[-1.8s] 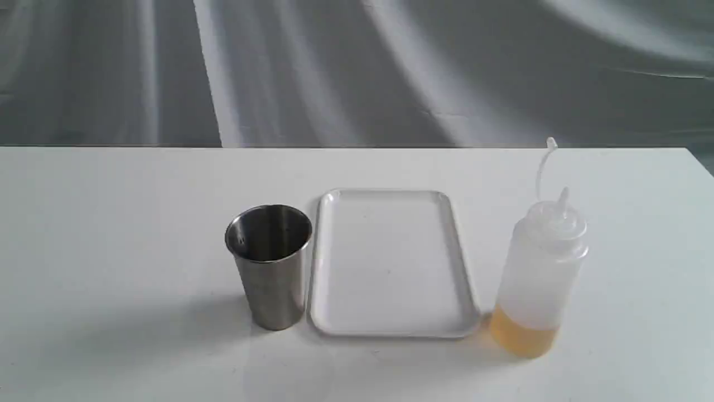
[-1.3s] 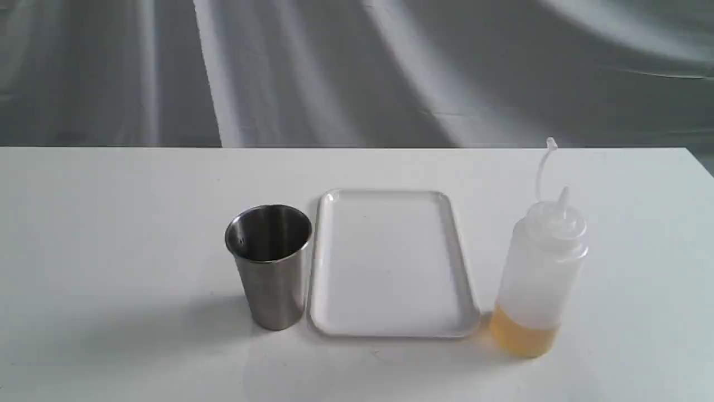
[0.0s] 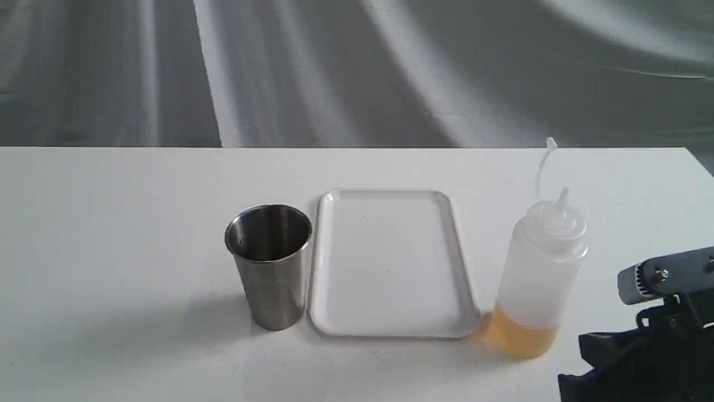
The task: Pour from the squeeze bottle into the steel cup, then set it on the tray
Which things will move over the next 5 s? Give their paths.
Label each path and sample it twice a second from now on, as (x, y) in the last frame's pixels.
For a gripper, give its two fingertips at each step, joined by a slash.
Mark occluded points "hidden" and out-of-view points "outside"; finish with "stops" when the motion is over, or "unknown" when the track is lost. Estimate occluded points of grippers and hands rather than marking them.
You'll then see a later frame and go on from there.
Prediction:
translucent squeeze bottle with amber liquid: (539, 278) (539, 278) (539, 278) (537, 275) (536, 273) (534, 270) (552, 253) (564, 157) (512, 115) (428, 138) (402, 154)
robot's right gripper: (588, 343)/(588, 343) (564, 346)/(604, 337) (513, 357)/(600, 338) (506, 319)/(591, 302) (483, 280)/(563, 267) (494, 280)/(549, 271) (506, 277)/(563, 268) (530, 190)/(593, 170) (451, 144)/(501, 96) (409, 179)/(442, 121) (412, 179)/(442, 119)

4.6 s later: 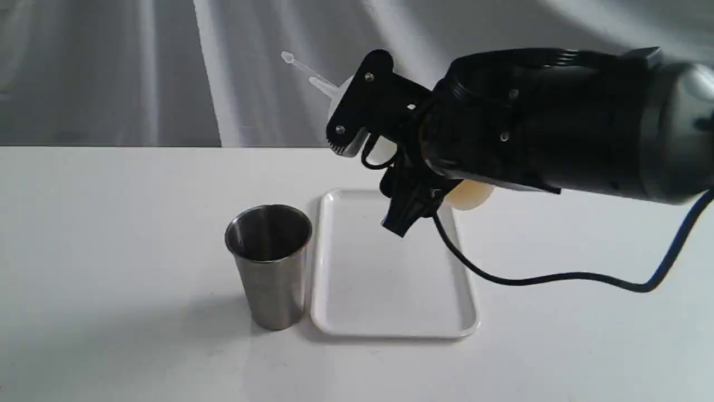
translucent squeeze bottle with amber liquid: (411, 143) (400, 156) (390, 170) (390, 169) (379, 165) (380, 159) (385, 154) (382, 139) (384, 130) (385, 126) (385, 124)
robot's right gripper: (408, 178)/(441, 120) (410, 184)/(436, 123) (392, 210)/(402, 146) (403, 192)/(410, 129) (384, 187)/(387, 125) (402, 183)/(392, 121) (401, 180)/(391, 118) (398, 157)/(381, 97) (407, 147)/(375, 93) (405, 136)/(371, 83) (407, 135)/(369, 85)

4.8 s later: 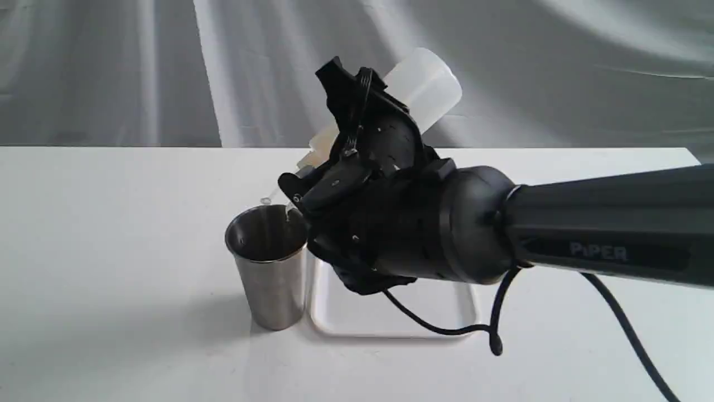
translucent squeeze bottle with amber liquid: (385, 124) (384, 124) (384, 123) (382, 122) (378, 119) (377, 119) (385, 92) (457, 58) (467, 64) (419, 115) (394, 179)
robot's right gripper: (407, 135)/(369, 85) (407, 135)/(368, 85) (408, 134)/(368, 84) (406, 134)/(369, 83) (392, 139)/(383, 78) (387, 141)/(390, 78) (379, 130)/(403, 69) (417, 90)/(478, 45) (462, 98)/(531, 77) (386, 145)/(441, 124) (363, 205)/(411, 184)

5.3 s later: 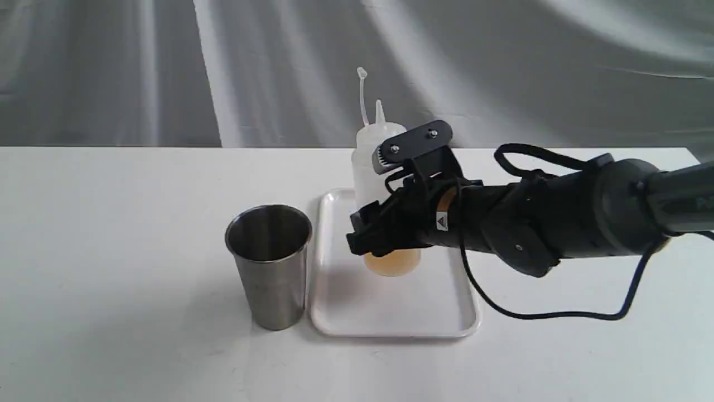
translucent squeeze bottle with amber liquid: (387, 199) (385, 200) (388, 188) (388, 184) (389, 200) (389, 207) stops
robot's right gripper: (358, 221)/(404, 200) (359, 225)/(404, 206) (353, 208)/(397, 186) (359, 205)/(404, 184) (361, 219)/(405, 197) (363, 226)/(406, 204) (358, 226)/(410, 201) (356, 205)/(413, 179) (382, 119)/(453, 90) (536, 121)/(588, 97) (701, 120)/(702, 119)

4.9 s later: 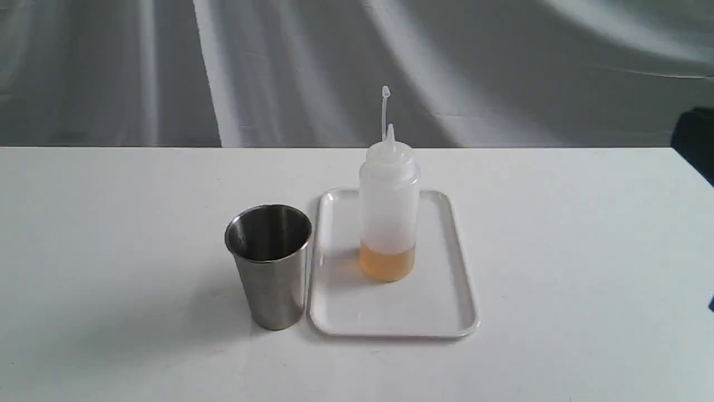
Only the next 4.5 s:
robot's right gripper: (686, 124)/(686, 124) (702, 121)/(702, 121) outside outside outside outside outside stops

